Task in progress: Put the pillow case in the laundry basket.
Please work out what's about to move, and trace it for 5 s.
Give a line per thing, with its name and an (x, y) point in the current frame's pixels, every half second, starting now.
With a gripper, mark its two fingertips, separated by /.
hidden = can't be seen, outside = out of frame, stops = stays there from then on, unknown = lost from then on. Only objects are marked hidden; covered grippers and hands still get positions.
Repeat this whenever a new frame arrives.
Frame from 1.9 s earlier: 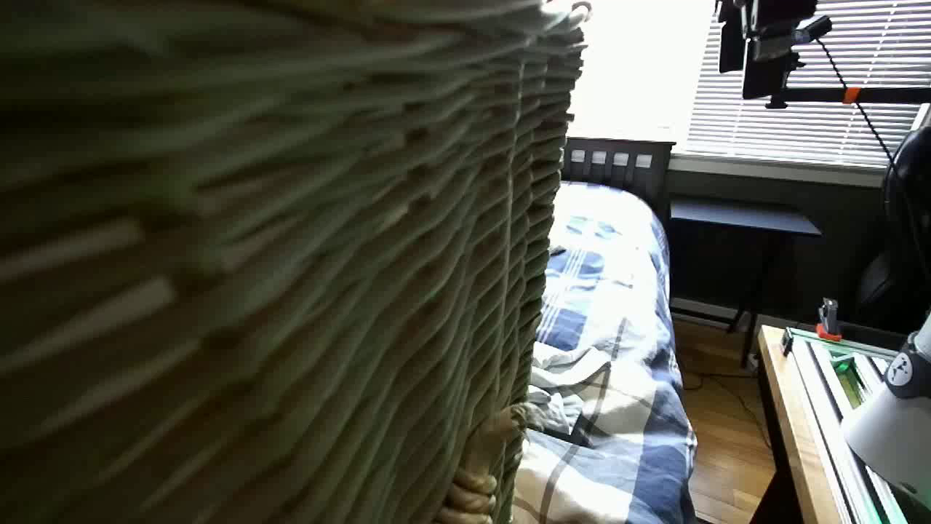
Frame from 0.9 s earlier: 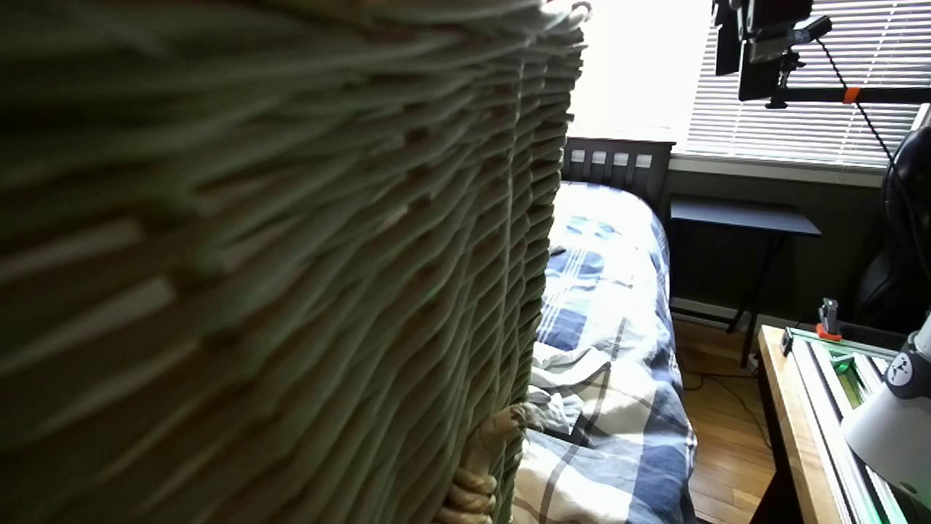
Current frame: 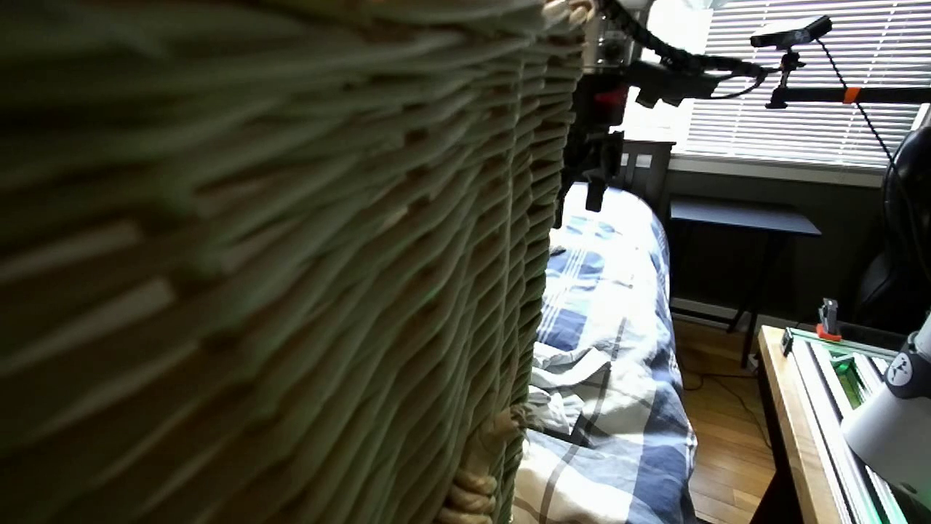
light gray pillow case: (535, 384) (535, 384) (535, 384) (535, 384) (535, 384) (535, 384) (535, 384) (535, 384) (534, 384) (531, 383) (511, 372)
black robot gripper: (554, 227)/(594, 210) (506, 270)/(556, 269) (486, 298)/(537, 304) (482, 299)/(533, 304) (474, 301)/(525, 307) (455, 334)/(506, 342) (439, 366)/(490, 374) (435, 387)/(483, 396) (441, 396)/(476, 404) (446, 387)/(462, 391) (444, 360)/(453, 363)

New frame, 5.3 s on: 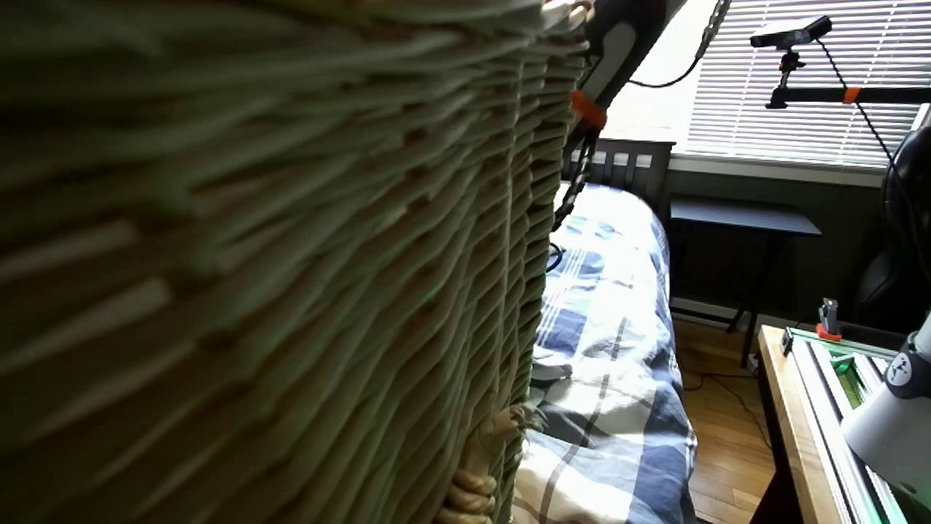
black robot gripper: (441, 336)/(449, 339) (438, 275)/(447, 278) (435, 213)/(444, 215) (430, 146)/(439, 149) (421, 103)/(430, 106) (419, 100)/(428, 103) outside outside outside outside outside

